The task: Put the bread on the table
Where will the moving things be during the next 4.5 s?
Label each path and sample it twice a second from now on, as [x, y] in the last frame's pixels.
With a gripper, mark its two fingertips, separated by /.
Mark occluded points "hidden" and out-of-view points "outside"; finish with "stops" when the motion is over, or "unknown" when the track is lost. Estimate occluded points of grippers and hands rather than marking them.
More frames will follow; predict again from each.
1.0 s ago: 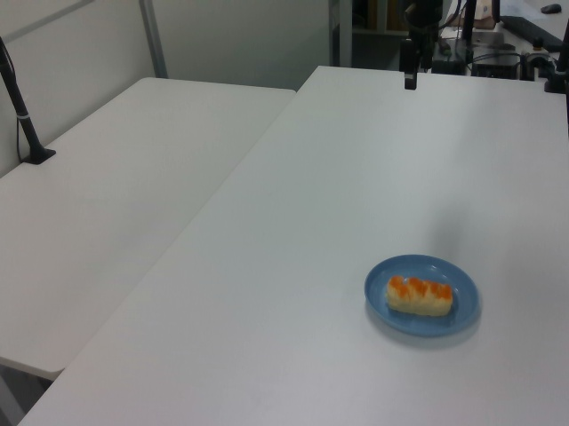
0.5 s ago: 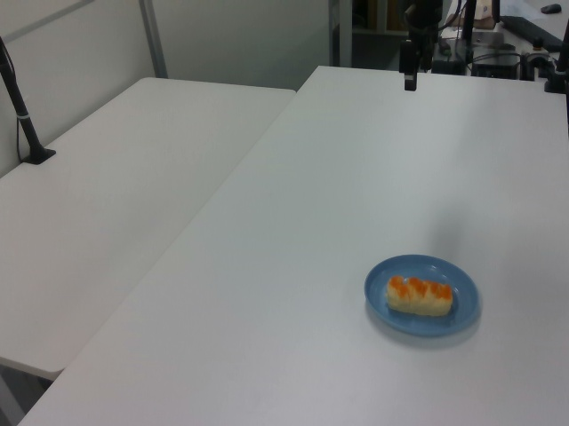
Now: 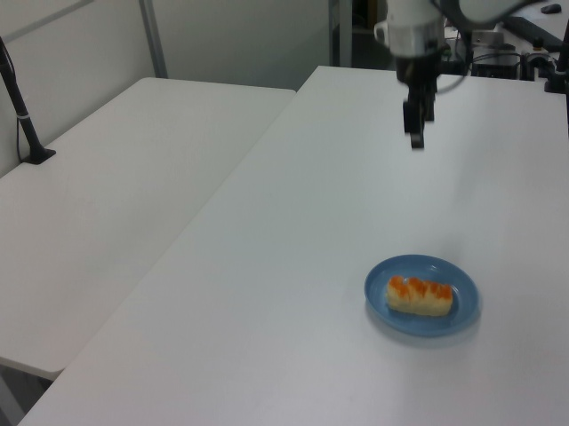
orange-topped bread: [420, 296] [420, 296] [420, 297] [419, 287] [412, 215] [424, 172] [427, 179] stops
gripper: [428, 124]/[418, 149] [426, 229]/[420, 258] [423, 280]/[415, 308] [421, 292]/[419, 300] [413, 214]/[411, 221] [427, 168]/[424, 174] [428, 166]/[420, 185] [413, 112]/[403, 130] [431, 63]/[423, 83] [439, 57]/[430, 75]

